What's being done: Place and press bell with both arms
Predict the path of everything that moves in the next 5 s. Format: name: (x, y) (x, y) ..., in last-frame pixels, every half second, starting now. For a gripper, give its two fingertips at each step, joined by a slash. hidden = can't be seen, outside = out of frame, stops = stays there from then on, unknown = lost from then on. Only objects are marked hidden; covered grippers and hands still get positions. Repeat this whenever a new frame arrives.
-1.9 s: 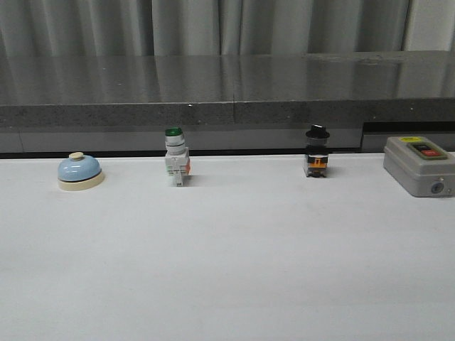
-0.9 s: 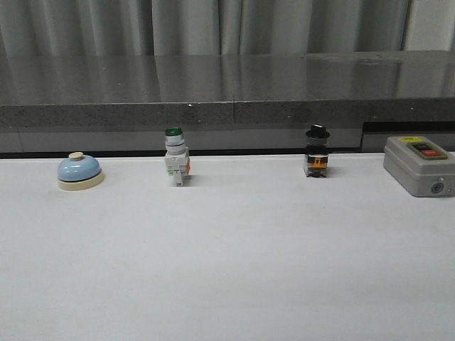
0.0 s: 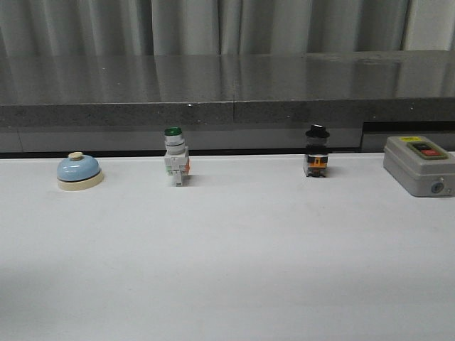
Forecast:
blue bell with cream base: (80, 172) (80, 172) (80, 172) (80, 172) (80, 172) (72, 158) (94, 141) (175, 148) (216, 172) (232, 209) (238, 223)
robot's left gripper: outside outside (38, 121)/(83, 118) (61, 159)/(102, 158) (66, 175)/(101, 174) (65, 174)/(94, 174) (69, 129)/(100, 129) (167, 130)/(200, 135) (217, 193)/(250, 205) (229, 218)/(262, 232) (223, 215)/(268, 236)

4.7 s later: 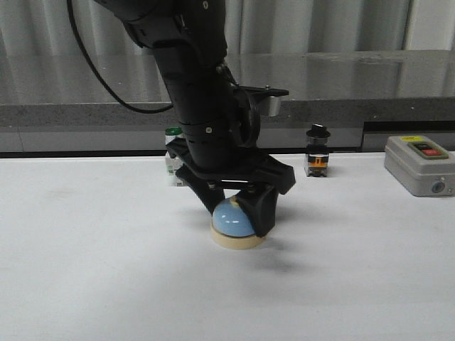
robot's left gripper: (227, 217)/(264, 234) (222, 210)/(268, 230) (151, 89)/(197, 90) outside/(22, 64) outside outside outside outside outside outside outside

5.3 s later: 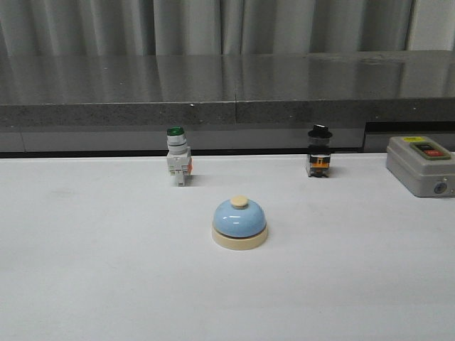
robot's right gripper: outside outside outside (334, 113)/(334, 113) (241, 175)/(241, 175) (234, 195)/(234, 195) (238, 207)/(238, 207) (239, 178)/(239, 178) (323, 92)/(323, 92) outside outside

